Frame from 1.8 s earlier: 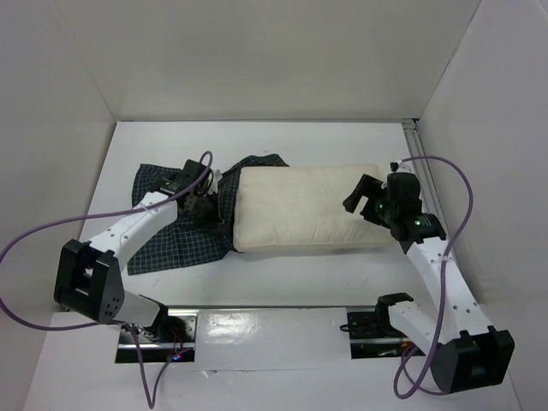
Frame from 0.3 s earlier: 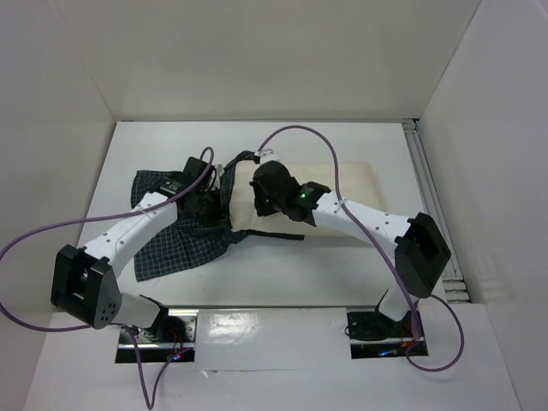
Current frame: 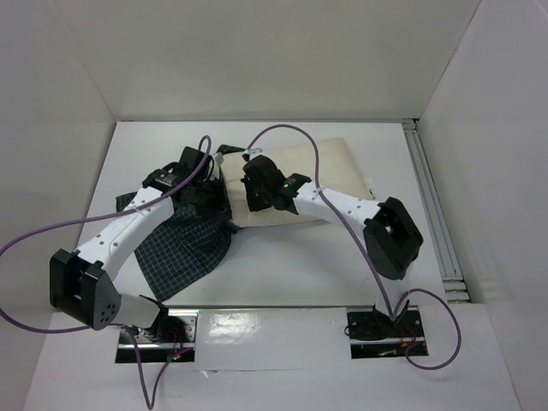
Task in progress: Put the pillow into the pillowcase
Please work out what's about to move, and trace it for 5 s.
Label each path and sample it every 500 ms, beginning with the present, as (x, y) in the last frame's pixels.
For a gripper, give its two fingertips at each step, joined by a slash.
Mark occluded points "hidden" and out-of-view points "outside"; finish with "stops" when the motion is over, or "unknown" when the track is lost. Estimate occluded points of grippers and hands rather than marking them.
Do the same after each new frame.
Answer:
cream pillow: (295, 184) (293, 184) (291, 185) (289, 189) (286, 199) (294, 223) (293, 225) (293, 225) (293, 225) (296, 220) (293, 211)
dark checked pillowcase: (182, 224) (186, 226) (190, 227) (193, 226) (193, 223) (187, 214) (188, 215) (188, 215) (188, 215) (190, 210) (188, 204)
robot's left gripper: (231, 216)/(231, 216) (224, 213)/(231, 212) (204, 189)/(221, 185) (214, 184)/(214, 184) (227, 165)/(227, 165) (236, 167)/(248, 166) (187, 201)/(196, 198) (198, 232)/(206, 229) (205, 231)/(205, 231) (208, 229)/(208, 229) (216, 214)/(216, 214)
robot's right gripper: (251, 203)/(251, 203) (248, 211)/(248, 211) (245, 220)/(245, 220) (245, 220)/(245, 220) (234, 223)/(234, 223) (230, 226)/(249, 219) (240, 234)/(264, 222) (236, 243)/(258, 229) (228, 245)/(251, 229) (240, 223)/(240, 223) (233, 207)/(233, 207)

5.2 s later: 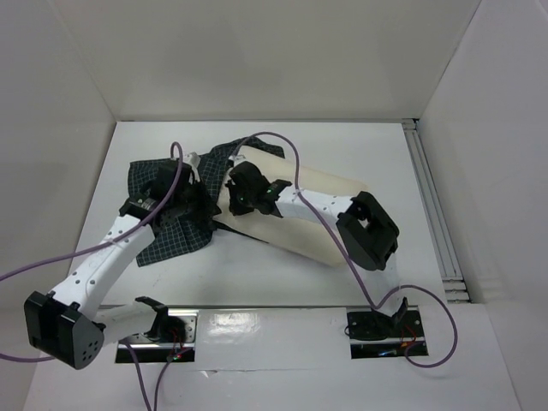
cream pillow: (291, 207) (290, 206) (290, 206) (287, 206) (279, 203) (247, 240) (240, 238) (224, 241) (211, 245) stops
dark checked pillowcase: (187, 201) (187, 201) (187, 201) (190, 198) (222, 172) (217, 172) (202, 164) stops
robot's left gripper: (219, 210)/(219, 210) (215, 166)/(232, 161) (227, 165)/(231, 165) (242, 169)/(242, 169) (265, 155)/(265, 155) (255, 167)/(264, 168) (233, 172)/(253, 172) (219, 198)/(243, 197) (214, 211)/(242, 208) (228, 215)/(255, 215) (234, 206)/(234, 206)
robot's right gripper: (232, 209)/(232, 209) (280, 177)/(306, 178) (347, 195)/(371, 207) (336, 204)/(336, 204) (320, 208)/(320, 208) (271, 274)/(283, 271) (289, 212)/(313, 213) (288, 234)/(293, 234) (272, 226)/(294, 224) (266, 191)/(288, 190) (266, 193)/(266, 193)

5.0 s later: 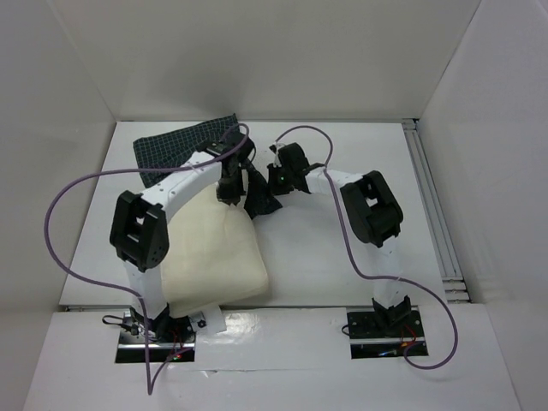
cream pillow: (212, 244) (211, 231) (211, 227) (230, 232) (251, 233) (259, 233) (297, 234) (302, 234) (308, 221) stops
dark checked pillowcase: (203, 159) (246, 162) (255, 163) (283, 163) (285, 159) (283, 158) (295, 157) (297, 157) (304, 157) (286, 158) (283, 158)
robot's left gripper: (233, 204)/(233, 204) (236, 190)/(236, 190) (238, 193)/(238, 193) (255, 195)/(255, 195) (283, 200)/(301, 195) (201, 202)/(222, 191) (231, 231)/(251, 222) (186, 215)/(204, 198) (214, 219)/(230, 211) (243, 201)/(259, 199) (252, 187)/(268, 191)
robot's right gripper: (266, 194)/(266, 194) (248, 210)/(248, 210) (261, 221)/(261, 221) (264, 231)/(264, 231) (301, 236)/(316, 235) (283, 224)/(306, 220) (275, 205)/(302, 200) (252, 219)/(278, 211) (285, 194)/(285, 194) (296, 194)/(296, 194) (298, 193)/(298, 193)

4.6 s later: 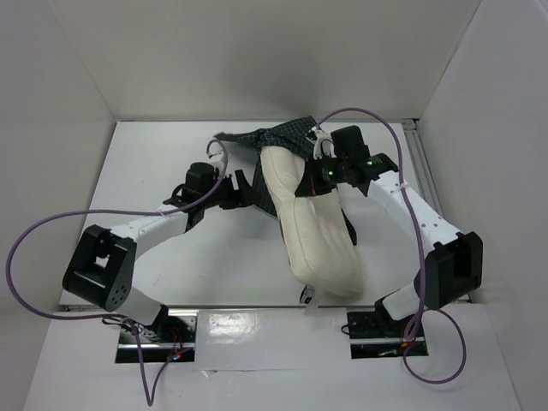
cream pillow: (309, 223) (309, 222) (309, 221) (306, 222) (295, 225) (282, 189) (273, 222) (271, 231) (271, 231) (266, 233) (272, 214)
dark checked pillowcase: (283, 158) (283, 158) (283, 158) (276, 160) (251, 168) (230, 178) (197, 191) (190, 193) (190, 193) (188, 193) (218, 196)
robot's left gripper: (244, 197)/(260, 196) (252, 187)/(268, 192) (266, 173)/(277, 183) (264, 186)/(264, 186) (258, 232)/(258, 232) (263, 198)/(263, 198) (228, 240)/(242, 242) (223, 213)/(243, 214) (217, 208)/(234, 212) (217, 203)/(217, 203) (272, 201)/(272, 201)
robot's right gripper: (296, 193)/(296, 193) (298, 193)/(298, 193) (297, 194)/(297, 194) (295, 192)/(295, 192) (267, 209)/(267, 209) (269, 148)/(269, 148) (232, 235)/(249, 229) (304, 211)/(331, 215) (317, 241)/(343, 250) (307, 248)/(330, 257) (297, 208)/(297, 208)

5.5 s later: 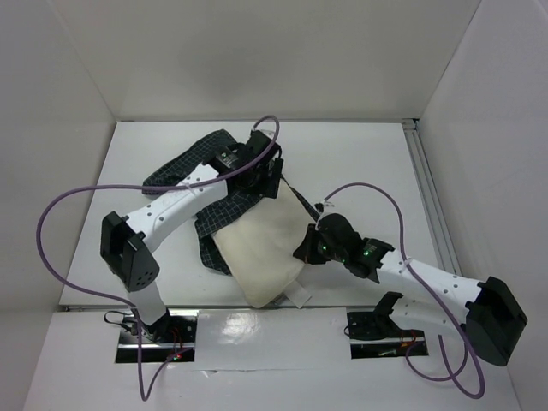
cream pillow: (258, 229) (258, 229) (258, 229) (267, 209) (257, 216) (253, 214) (247, 213) (234, 209) (236, 208) (241, 207) (244, 204)
dark checked pillowcase: (214, 186) (214, 186) (214, 186) (253, 158) (238, 167) (235, 164) (233, 163) (230, 163) (235, 166) (249, 171) (254, 173)
robot's left gripper: (243, 186)/(270, 191) (261, 172)/(285, 180) (278, 177)/(278, 177) (290, 176)/(290, 176) (281, 192)/(302, 194) (272, 199)/(296, 201) (285, 214)/(285, 214) (257, 197)/(257, 197) (256, 198)/(256, 198) (263, 209)/(263, 209) (258, 193)/(258, 193)
robot's right gripper: (295, 254)/(295, 254) (292, 255)/(292, 255) (294, 254)/(294, 254) (289, 238)/(289, 238) (272, 257)/(290, 251) (322, 214)/(343, 221) (339, 210)/(361, 222) (300, 206)/(323, 210) (283, 202)/(283, 202) (279, 228)/(279, 228) (286, 229)/(286, 229)

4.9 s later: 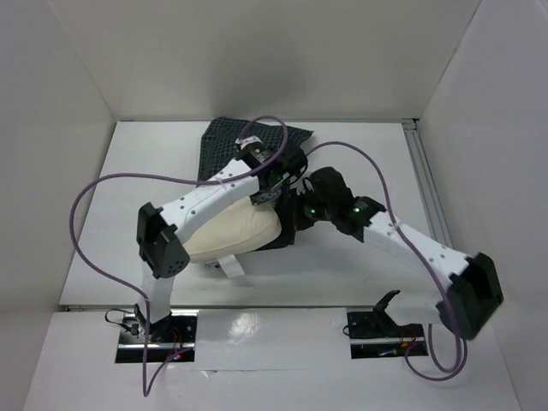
cream pillow: (240, 202) (259, 210) (264, 205) (267, 202) (278, 201) (284, 201) (286, 199) (255, 200) (239, 177) (231, 202) (231, 208)
dark checked pillowcase: (250, 171) (270, 178) (270, 176) (270, 177) (274, 183) (276, 187) (275, 187) (237, 187) (212, 180) (199, 191) (199, 196)
robot's left gripper: (258, 197)/(258, 197) (281, 215)/(281, 215) (225, 193)/(254, 183) (172, 227)/(197, 211) (214, 232)/(237, 226) (219, 225)/(243, 224) (247, 216)/(247, 216) (234, 252)/(234, 252) (253, 190)/(253, 190) (244, 272)/(245, 272) (220, 230)/(240, 226)
robot's right gripper: (278, 224)/(278, 224) (311, 253)/(311, 253) (292, 228)/(318, 224) (236, 228)/(238, 227) (277, 207)/(277, 207) (282, 211)/(282, 211) (284, 206)/(284, 206) (260, 226)/(260, 226) (247, 149)/(247, 149) (242, 230)/(242, 230) (276, 177)/(298, 178)

